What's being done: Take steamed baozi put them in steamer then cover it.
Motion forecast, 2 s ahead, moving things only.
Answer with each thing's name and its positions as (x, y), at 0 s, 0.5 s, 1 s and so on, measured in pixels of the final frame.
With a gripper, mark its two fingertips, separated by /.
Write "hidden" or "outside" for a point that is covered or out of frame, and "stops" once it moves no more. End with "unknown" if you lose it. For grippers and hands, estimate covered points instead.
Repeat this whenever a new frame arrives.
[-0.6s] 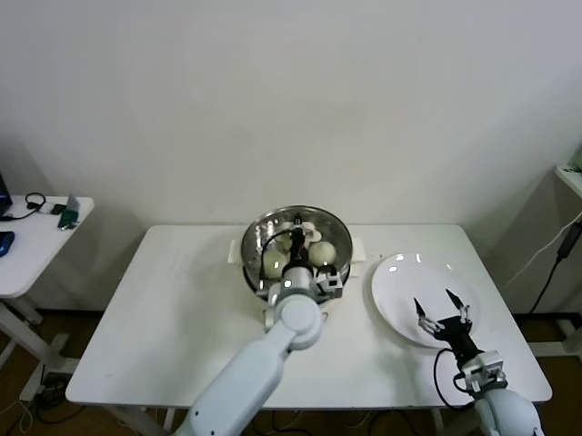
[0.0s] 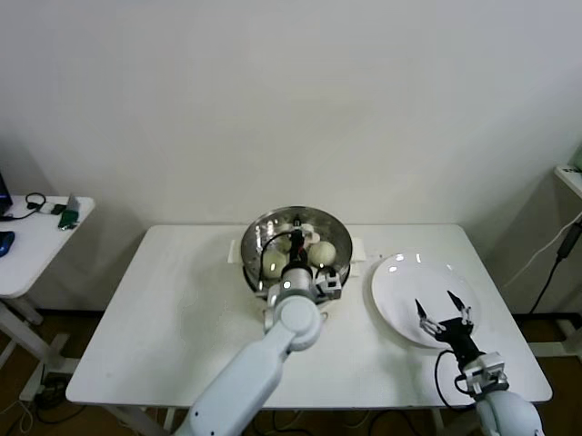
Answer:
robot's left gripper: (295, 218)/(295, 220) (293, 214)/(295, 228) (282, 210)/(287, 237) (249, 212)/(263, 239) (160, 244)/(196, 261)

